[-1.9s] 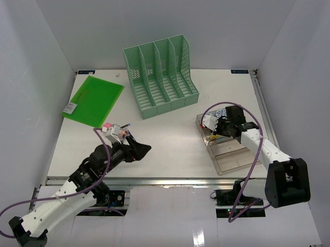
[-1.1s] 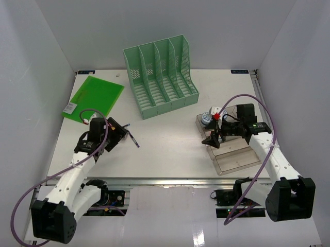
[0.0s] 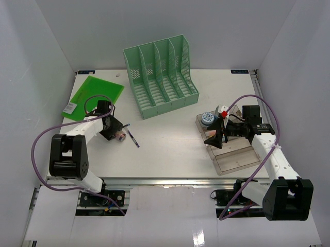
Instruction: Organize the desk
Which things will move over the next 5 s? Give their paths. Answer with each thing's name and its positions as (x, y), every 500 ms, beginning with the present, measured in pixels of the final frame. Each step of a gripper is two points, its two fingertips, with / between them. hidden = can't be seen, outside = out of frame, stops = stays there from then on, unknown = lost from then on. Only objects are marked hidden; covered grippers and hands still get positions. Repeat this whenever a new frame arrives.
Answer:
clear tube with pink cap: (114, 131) (112, 128) (131, 129) (176, 139) (200, 137) (207, 134) (210, 133) (224, 129) (234, 127) hidden (229, 148)
robot's left gripper: (113, 137)/(120, 129) (113, 136)/(119, 129) (124, 126)/(130, 122) (177, 144)/(180, 147) (201, 137)/(204, 141) (209, 135)/(211, 140) (202, 136)/(207, 144) (171, 132)/(180, 145) (139, 136)/(154, 146) (135, 135)/(151, 144) (136, 138)/(152, 145)
robot's right gripper: (204, 141)/(207, 129) (204, 141)/(207, 129) (203, 142)/(205, 129) (202, 138)/(200, 127) (203, 137)/(201, 127) (203, 131)/(201, 126) (203, 131)/(202, 125) (210, 129)/(212, 122) (226, 132)/(231, 123) (226, 140)/(229, 132) (219, 138)/(225, 121)

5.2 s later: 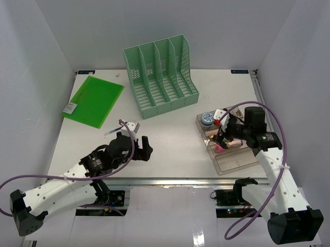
purple pen: hidden hidden (133, 138) (133, 138) (145, 145) (175, 135) (197, 123) (200, 121) (200, 121) (209, 121) hidden
robot's left gripper: (136, 145)/(152, 149) (123, 144)/(136, 141) (131, 142)/(138, 140) (133, 141)/(135, 140) (139, 148)/(140, 148) (175, 139)/(175, 139) (198, 129)/(198, 129) (200, 128)/(200, 128) (199, 128)/(203, 129) (178, 128)/(188, 137) (142, 135)/(157, 145)
robot's right gripper: (210, 139)/(217, 122) (202, 143)/(207, 126) (201, 143)/(207, 126) (201, 143)/(207, 126) (201, 143)/(207, 127) (195, 133)/(202, 123) (194, 120)/(200, 117) (196, 118)/(199, 117) (197, 117)/(197, 117) (207, 119)/(207, 118) (224, 155)/(224, 154)

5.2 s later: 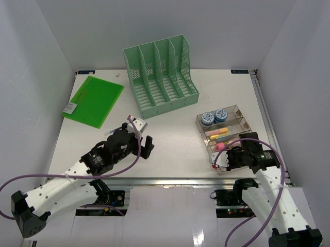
blue pen: (117, 129) (117, 129) (117, 129) (117, 129) (118, 129) (120, 129) (141, 135) (163, 137) (186, 127) (189, 125) (195, 126)
robot's left gripper: (139, 136)/(154, 145) (133, 134)/(149, 142) (116, 131)/(131, 134) (118, 121)/(130, 127) (118, 125)/(126, 128) (122, 127)/(124, 127) (132, 132)/(133, 132) (168, 134)/(169, 134) (188, 117)/(188, 117) (192, 118)/(192, 119) (186, 117)/(194, 120)
robot's right gripper: (227, 159)/(227, 158) (231, 166)/(228, 152) (211, 158)/(209, 144) (203, 160)/(201, 146) (203, 161)/(201, 146) (203, 160)/(202, 146) (201, 155)/(201, 140) (187, 139)/(190, 131) (186, 132)/(191, 126) (186, 130)/(187, 128) (189, 129)/(190, 128)

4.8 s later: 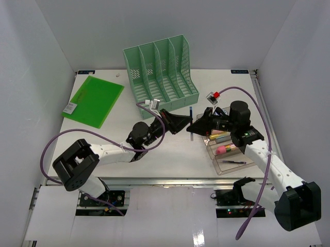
blue pen: (191, 123) (203, 131) hidden hidden (231, 162) stops
robot's left gripper: (192, 118)/(192, 118) (168, 112)/(179, 119) (135, 131)/(151, 139) (132, 131)/(148, 140) (124, 133)/(142, 137) (97, 132)/(108, 122) (81, 120)/(87, 106) (69, 129)/(76, 116) (68, 124)/(74, 113) (66, 119)/(70, 110) (66, 116)/(68, 112)
robot's right gripper: (186, 128)/(187, 128) (200, 135)/(201, 133) (229, 157)/(229, 155) (236, 165)/(234, 156) (223, 149)/(223, 133) (196, 148)/(196, 134) (198, 147)/(198, 133) (199, 151)/(197, 136) (205, 149)/(204, 136) stops

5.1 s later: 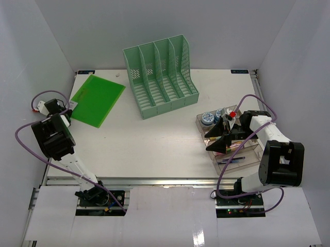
green plastic folder: (95, 100) (95, 100) (95, 100) (95, 100) (95, 100) (98, 98) (99, 98) (99, 98) (99, 98) (102, 101) (106, 103)
robot's left gripper: (66, 116)/(68, 112) (66, 115)/(68, 110) (64, 114)/(66, 109) (66, 114)/(68, 110) (69, 115)/(71, 111) (83, 115)/(90, 108) (77, 95)/(89, 92) (73, 97)/(85, 97) (74, 98)/(85, 97) (81, 108)/(90, 106) (92, 121)/(100, 115)

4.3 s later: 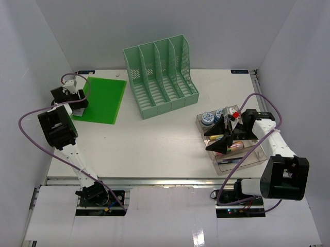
green plastic folder: (101, 100) (105, 102) (109, 105) (110, 107) (110, 109) (111, 109) (113, 110) (115, 112) (115, 116) (113, 119) (111, 122)
robot's left gripper: (77, 103)/(88, 102) (86, 117)/(95, 113) (95, 123)/(101, 116) (99, 126)/(99, 126) (100, 128)/(100, 127) (99, 125)/(99, 124) (101, 125)/(101, 125) (102, 126)/(102, 125) (100, 129)/(103, 118) (100, 130)/(103, 119) (100, 122)/(100, 120)
robot's right gripper: (205, 148)/(204, 134) (205, 148)/(203, 134) (204, 149)/(202, 135) (204, 149)/(202, 135) (200, 155)/(196, 140) (168, 157)/(163, 139) (128, 145)/(129, 129) (120, 134)/(121, 125) (125, 132)/(125, 132) (126, 136)/(126, 135) (126, 149)/(129, 135)

